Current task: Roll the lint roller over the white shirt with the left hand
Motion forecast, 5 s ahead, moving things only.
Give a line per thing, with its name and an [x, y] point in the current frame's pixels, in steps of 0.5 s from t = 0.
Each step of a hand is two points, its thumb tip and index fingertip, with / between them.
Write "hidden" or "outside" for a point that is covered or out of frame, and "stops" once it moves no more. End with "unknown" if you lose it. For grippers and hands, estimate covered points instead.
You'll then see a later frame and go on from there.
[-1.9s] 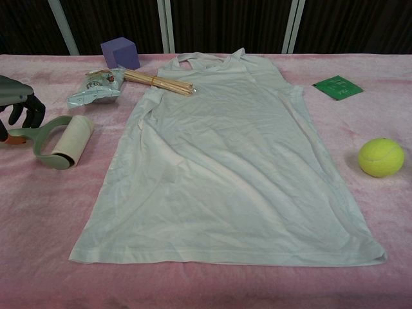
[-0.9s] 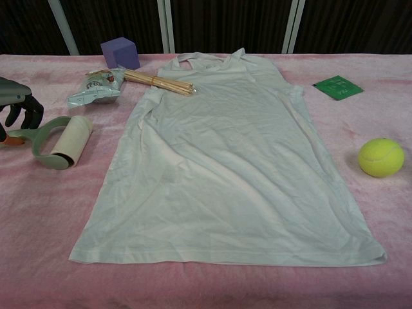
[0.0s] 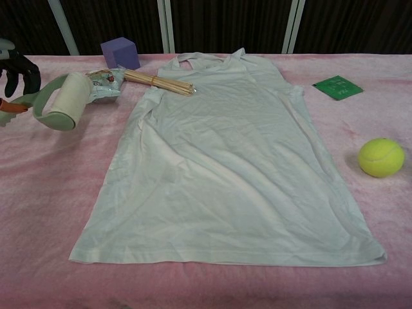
green lint roller: [55, 102] [91, 100] [109, 119] [120, 131] [141, 130] [165, 128] [187, 129] [207, 128] [207, 130] [159, 129] [122, 129]
left robot hand: [26, 109]/[32, 96] [63, 103]/[70, 91] [82, 114]/[90, 104] [94, 122]/[103, 113] [120, 124]/[127, 114] [145, 122]/[154, 112] [169, 123]/[176, 113] [190, 122]/[197, 111] [189, 124]/[196, 113] [137, 121]/[146, 111] [97, 122]/[108, 112]

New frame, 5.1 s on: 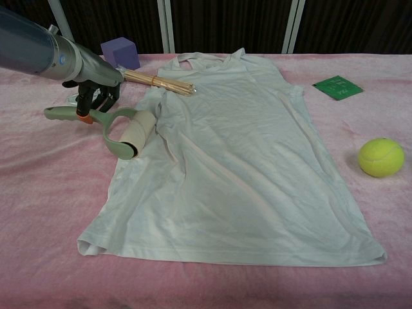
green lint roller: [115, 129] [143, 129] [185, 131] [208, 133] [210, 134] [169, 126] [120, 131] [100, 127] [78, 108] [55, 126] [48, 139]
left robot hand: [91, 122]/[101, 113] [122, 122]/[132, 111] [167, 124]/[175, 114] [190, 128]/[198, 116] [191, 129]/[199, 118] [148, 120]/[156, 109] [96, 130]/[106, 118] [77, 125]/[87, 113] [52, 111]/[61, 98] [26, 126]/[36, 114] [13, 131]/[31, 116]

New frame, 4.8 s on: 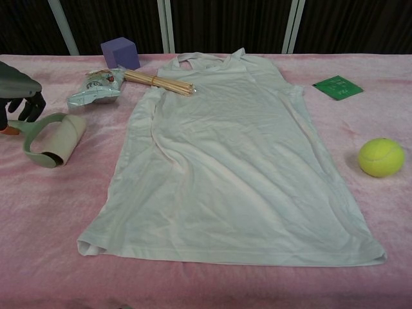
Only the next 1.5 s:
left robot hand: [18, 133]/[29, 123] [4, 129]/[33, 105] outside outside

